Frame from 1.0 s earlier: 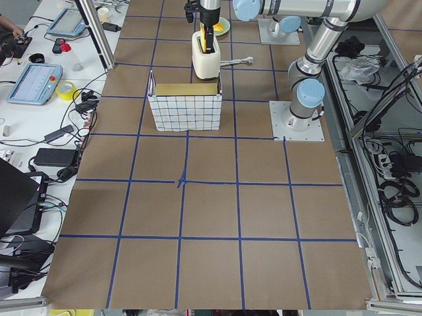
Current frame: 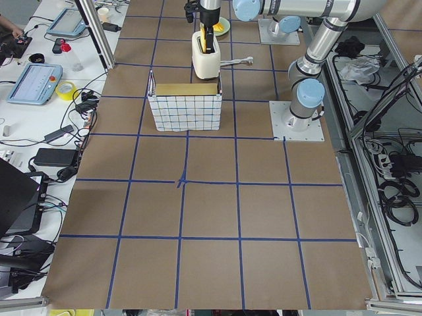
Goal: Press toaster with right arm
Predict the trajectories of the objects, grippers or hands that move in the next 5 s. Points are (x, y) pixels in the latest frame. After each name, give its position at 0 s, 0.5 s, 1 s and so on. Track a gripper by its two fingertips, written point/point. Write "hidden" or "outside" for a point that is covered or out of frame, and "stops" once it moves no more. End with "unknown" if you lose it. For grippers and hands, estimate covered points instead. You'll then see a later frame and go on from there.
left gripper: (201, 24)/(204, 24) (201, 24)/(203, 24) (200, 26)/(203, 26) (200, 28)/(202, 28) (199, 30)/(202, 30) (199, 34)/(202, 34) (199, 37)/(202, 37) (199, 40)/(202, 40) stops

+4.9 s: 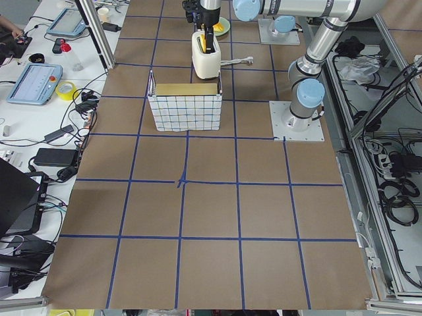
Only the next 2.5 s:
left gripper: (199, 42)/(202, 42) (199, 36)/(202, 36) (200, 31)/(203, 31) (200, 26)/(203, 26) stops

